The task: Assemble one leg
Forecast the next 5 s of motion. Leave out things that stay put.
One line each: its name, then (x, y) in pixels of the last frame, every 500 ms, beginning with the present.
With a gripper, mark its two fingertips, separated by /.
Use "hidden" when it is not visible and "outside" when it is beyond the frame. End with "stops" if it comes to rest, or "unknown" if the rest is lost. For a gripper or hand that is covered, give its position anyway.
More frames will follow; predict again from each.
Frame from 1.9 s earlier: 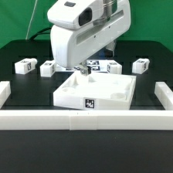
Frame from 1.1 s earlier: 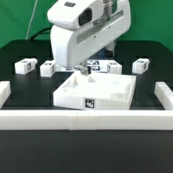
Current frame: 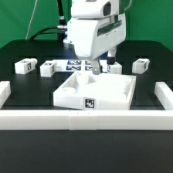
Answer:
white square tabletop: (96, 91) (96, 91) (96, 91) (95, 92) (90, 93) (95, 95) (107, 96) (127, 98) (128, 98) stops
robot gripper: (98, 74)/(111, 64) (101, 79)/(112, 69) (104, 84)/(113, 74) (108, 85)/(112, 79) (109, 84)/(111, 81) (110, 85)/(111, 82) (116, 86)/(116, 83) (124, 88)/(123, 85) (125, 88)/(124, 85) (127, 90)/(124, 83) (128, 92)/(124, 81)

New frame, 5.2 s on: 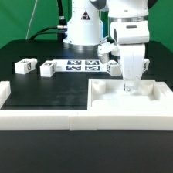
robot gripper: (129, 92)/(124, 81) (126, 74)/(125, 64) (125, 71)/(132, 61) (117, 68)/(139, 62) (117, 66)/(144, 63) (118, 64)/(144, 66) (123, 63)/(150, 65) (121, 63)/(146, 65) (122, 61)/(147, 64) (123, 61)/(149, 65) (127, 61)/(153, 65)

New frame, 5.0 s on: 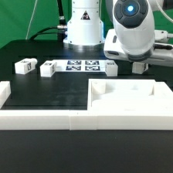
white table leg: (141, 66) (140, 66) (139, 60) (137, 49) (137, 54) (140, 50) (142, 51) (144, 51) (144, 51) (151, 55) (156, 59)
robot gripper: (127, 61)/(153, 65) (132, 63)/(148, 65) (133, 57)/(145, 59) (131, 47)/(144, 49) (131, 52)/(143, 53) (133, 49)/(147, 48) (136, 50)/(149, 48) (137, 50)/(151, 48) (137, 50)/(152, 47) (143, 55)/(158, 52) (147, 59)/(164, 55)

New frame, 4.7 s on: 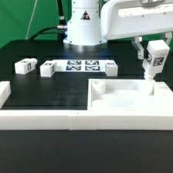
white table leg: (155, 59) (157, 59) (157, 62) (161, 73) (163, 80) (163, 85) stops
robot gripper: (147, 58)/(163, 55) (148, 59)/(164, 55) (148, 61)/(165, 58) (152, 73)/(170, 69) (153, 80)/(171, 76) (153, 86)/(171, 82) (147, 88)/(171, 82) (144, 87)/(171, 79) (145, 83)/(171, 76) (145, 82)/(171, 74) (151, 82)/(171, 76)

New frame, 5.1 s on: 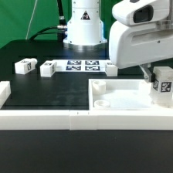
robot gripper: (153, 82)/(170, 77) (152, 82)/(168, 77) (154, 80)/(170, 79) (157, 77)/(171, 82) (153, 76)/(171, 84) (148, 77)/(171, 84) (150, 77)/(171, 73) (158, 77)/(171, 73) (159, 77)/(171, 75) (156, 75)/(171, 77) (153, 74)/(169, 79)

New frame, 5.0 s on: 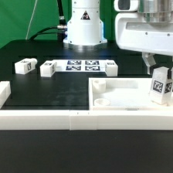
robot gripper: (153, 74)/(169, 79) (152, 72)/(171, 82) (150, 73)/(171, 82) (145, 77)/(171, 77) (143, 80)/(171, 73) (151, 80)/(166, 75) (150, 79)/(169, 79) (150, 77)/(165, 82) (151, 75)/(164, 83) (150, 75)/(166, 85) (146, 75)/(171, 84)

